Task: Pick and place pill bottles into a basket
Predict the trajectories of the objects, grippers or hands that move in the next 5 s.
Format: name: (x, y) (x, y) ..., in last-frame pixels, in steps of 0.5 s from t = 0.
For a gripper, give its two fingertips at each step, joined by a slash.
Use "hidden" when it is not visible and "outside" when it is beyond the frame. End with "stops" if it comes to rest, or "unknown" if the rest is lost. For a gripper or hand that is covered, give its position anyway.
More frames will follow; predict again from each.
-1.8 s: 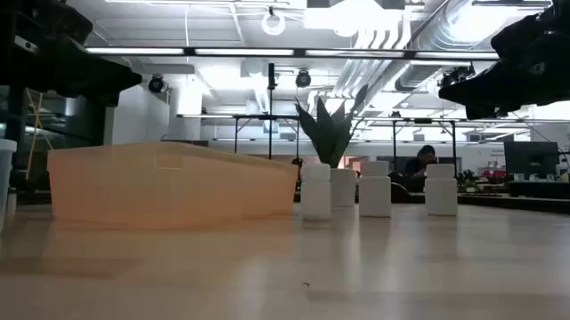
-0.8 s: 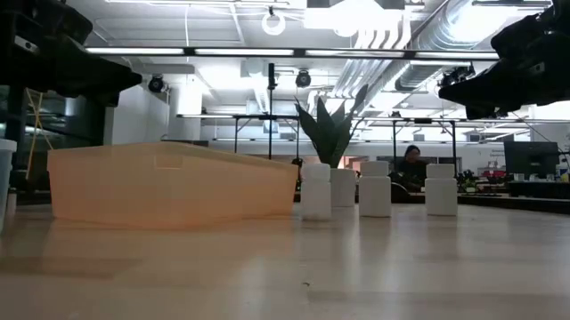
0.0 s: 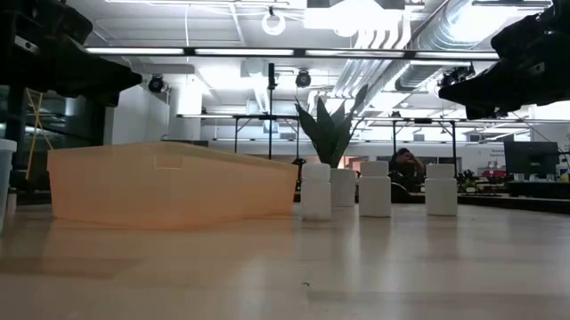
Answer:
robot's left gripper: (140, 80)/(128, 72) (140, 80)/(128, 72) (140, 80)/(128, 72) (140, 80)/(128, 72) (140, 79)/(128, 71) (140, 81)/(128, 72) (143, 77)/(133, 68) (143, 77)/(133, 68) (146, 81)/(139, 73) stops
robot's right gripper: (440, 96)/(440, 96) (440, 96)/(440, 96) (440, 96)/(440, 96) (440, 96)/(440, 96) (440, 92)/(440, 92) (434, 82)/(434, 82) (426, 73)/(422, 82) (416, 91)/(410, 98) (431, 123)/(424, 132) (436, 155)/(427, 158) (440, 180)/(431, 179)

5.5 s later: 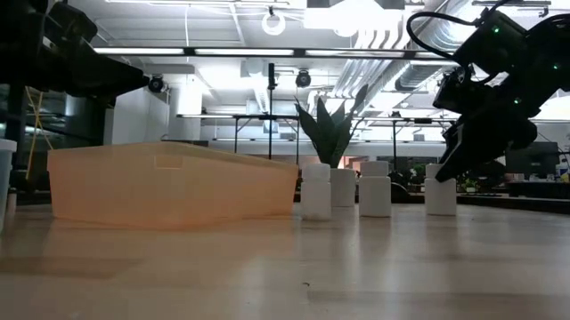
white pill bottle: (440, 189) (411, 155) (360, 104) (313, 102) (268, 139) (275, 164) (279, 172) hidden hidden hidden hidden
robot's right gripper: (437, 179)/(431, 179) (413, 150)/(410, 151) (365, 77)/(364, 81) (303, 86)/(304, 90) (267, 123)/(267, 126) (270, 149)/(270, 151) (274, 160)/(273, 162) (274, 161)/(273, 164) (306, 124)/(303, 130) (361, 134)/(350, 141) (374, 158)/(361, 161)

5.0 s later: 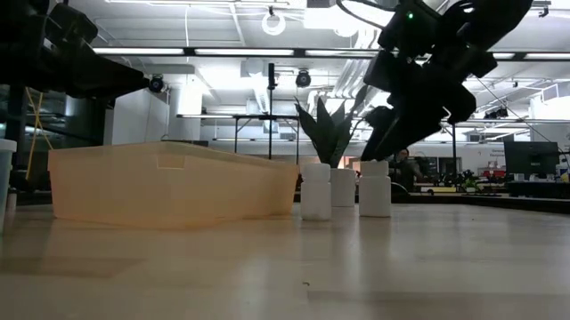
white pill bottle: (375, 189) (373, 189) (344, 158) (287, 115) (252, 139) (261, 155) hidden hidden hidden hidden hidden
robot's right gripper: (374, 158)/(361, 161) (373, 177)/(362, 177) (345, 152)/(338, 151) (287, 86)/(284, 86) (255, 124)/(250, 125) (261, 140)/(255, 141) (264, 142)/(255, 143) (270, 108)/(259, 113) (285, 106)/(277, 110) (293, 124)/(291, 125) (332, 96)/(328, 99)

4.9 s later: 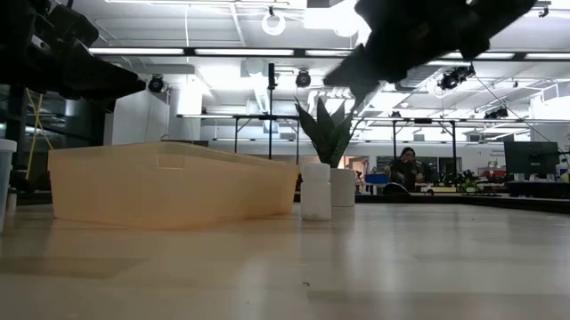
white pill bottle: (316, 192) (316, 192) (316, 192) (316, 192) (313, 189) (297, 160) (268, 115) (245, 117) (228, 153) (234, 160) hidden
robot's right gripper: (324, 81)/(322, 83) (323, 126)/(310, 134) (316, 173)/(305, 174) (315, 177)/(307, 178) (313, 177)/(309, 177) (296, 147)/(293, 149) (276, 89)/(272, 94) (237, 94)/(235, 97) (229, 136)/(227, 138) (235, 141)/(231, 145) (237, 117)/(233, 122)

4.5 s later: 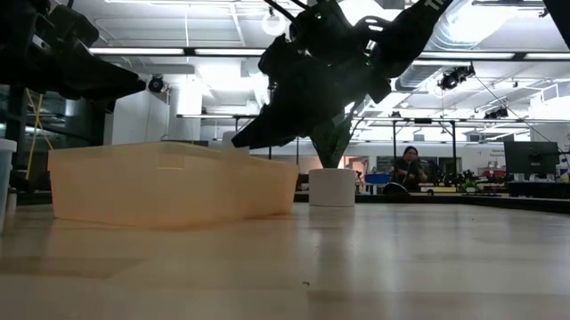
robot's left gripper: (143, 87)/(135, 78) (143, 87)/(135, 78) (143, 87)/(135, 78) (143, 87)/(135, 78) (143, 87)/(135, 78) (147, 64)/(134, 51) (130, 12)/outside outside outside (80, 40)/outside (49, 129)/outside
robot's right gripper: (235, 141)/(231, 145) (237, 117)/(233, 122) (321, 68)/(316, 72) (406, 84)/(402, 89) (427, 95)/(424, 98) (429, 90)/(426, 93) (426, 90)/(424, 93) (426, 90)/(424, 93) (426, 90)/(424, 94) (427, 96)/(425, 99) (427, 96)/(425, 99)

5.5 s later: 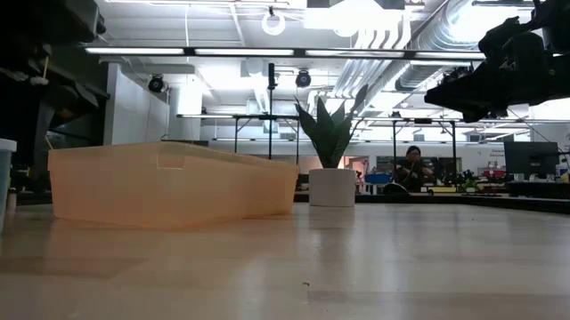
translucent blue pill bottle: (2, 185) (2, 185) (2, 185) (6, 148) (11, 92) (91, 117) (139, 132) hidden hidden hidden hidden
robot's left gripper: (41, 164)/outside (32, 180)/outside (32, 178)/outside (8, 173)/outside (48, 92)/(1, 68) (144, 91)/(127, 84) (148, 144)/(138, 144) (144, 172)/(135, 173) (143, 172)/(130, 174) (135, 144)/(121, 141) outside
robot's right gripper: (427, 96)/(425, 99) (427, 96)/(425, 99) (427, 96)/(425, 99) (427, 96)/(425, 99) (428, 99)/(425, 102) (429, 105)/(426, 107) (429, 108)/(427, 110) stops

